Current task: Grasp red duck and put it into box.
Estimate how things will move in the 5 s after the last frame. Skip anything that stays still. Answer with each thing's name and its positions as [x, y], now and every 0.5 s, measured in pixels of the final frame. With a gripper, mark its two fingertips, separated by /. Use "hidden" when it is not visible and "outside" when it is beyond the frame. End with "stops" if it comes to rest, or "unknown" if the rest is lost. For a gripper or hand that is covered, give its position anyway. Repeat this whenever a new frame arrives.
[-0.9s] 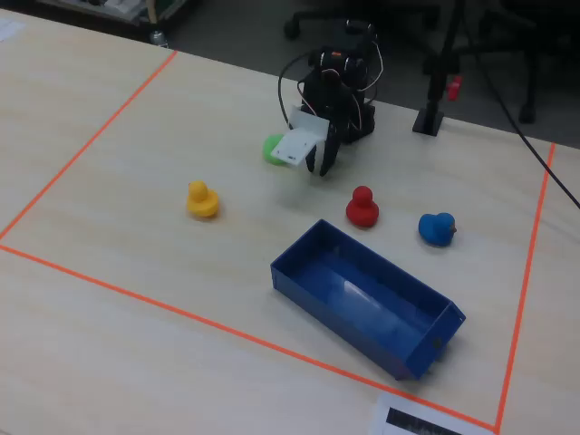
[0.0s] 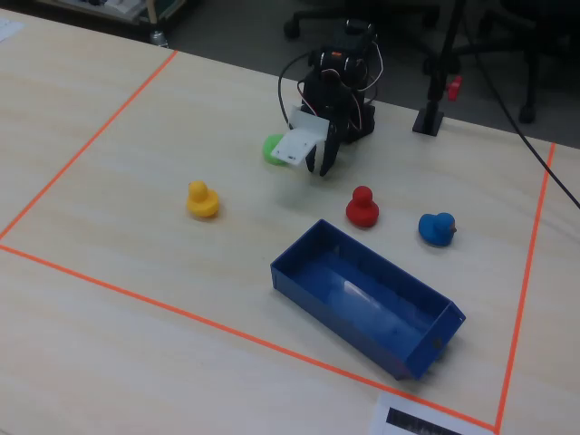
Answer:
gripper: [313, 174]/[318, 176] [313, 174]/[318, 176] [313, 174]/[318, 176] [313, 174]/[318, 176] [313, 173]/[315, 174] [324, 146]/[356, 155] [346, 183]/[380, 193] [337, 190]/[371, 200] [342, 194]/[375, 205] [347, 202]/[376, 211] [343, 189]/[348, 190]

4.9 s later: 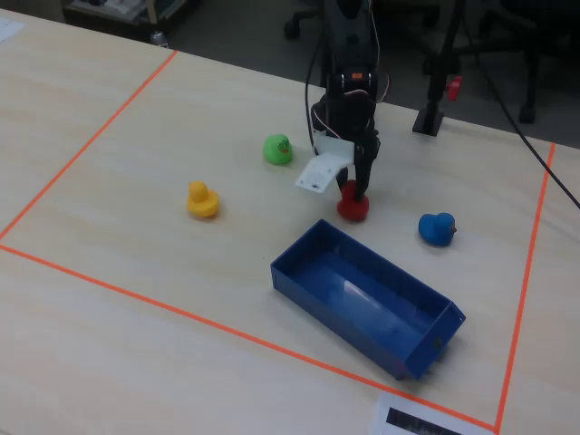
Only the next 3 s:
red duck: [353, 202] [374, 213] [377, 237] [374, 264] [371, 291] [371, 296] [371, 296]
gripper: [345, 199]/[350, 201] [371, 192]/[377, 192] [367, 269]/[372, 272] [330, 231]/[339, 235] [304, 150]/[304, 150] [312, 169]/[312, 169] [314, 174]/[318, 176]

